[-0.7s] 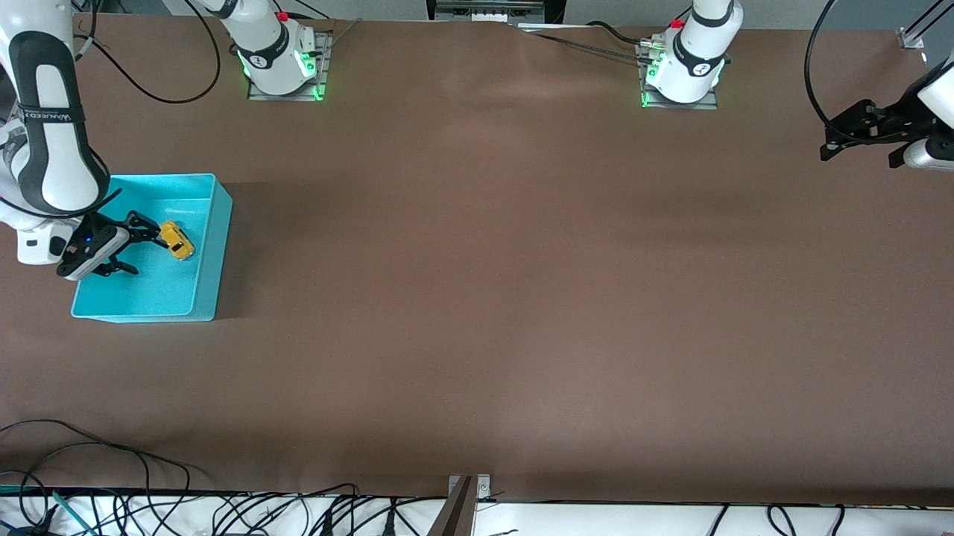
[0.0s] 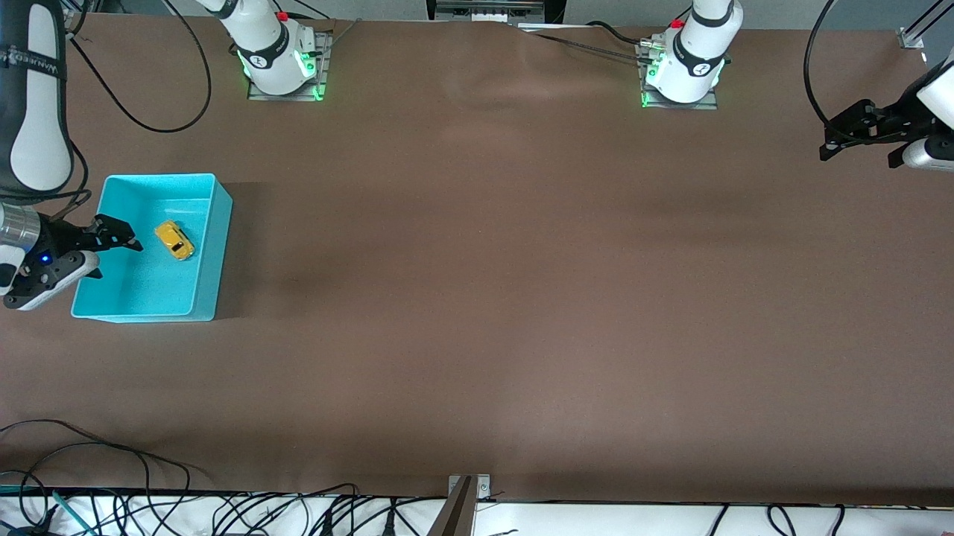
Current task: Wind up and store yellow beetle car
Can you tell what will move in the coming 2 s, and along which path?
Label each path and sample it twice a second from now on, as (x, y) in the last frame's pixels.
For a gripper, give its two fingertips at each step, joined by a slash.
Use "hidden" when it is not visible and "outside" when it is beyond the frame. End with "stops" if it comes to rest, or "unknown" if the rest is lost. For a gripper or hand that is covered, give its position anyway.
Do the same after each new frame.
robot's right gripper: (102, 272)/(138, 247) (92, 248)/(146, 228) (104, 217)/(164, 208) (90, 179)/(153, 175) (68, 171)/(133, 173)

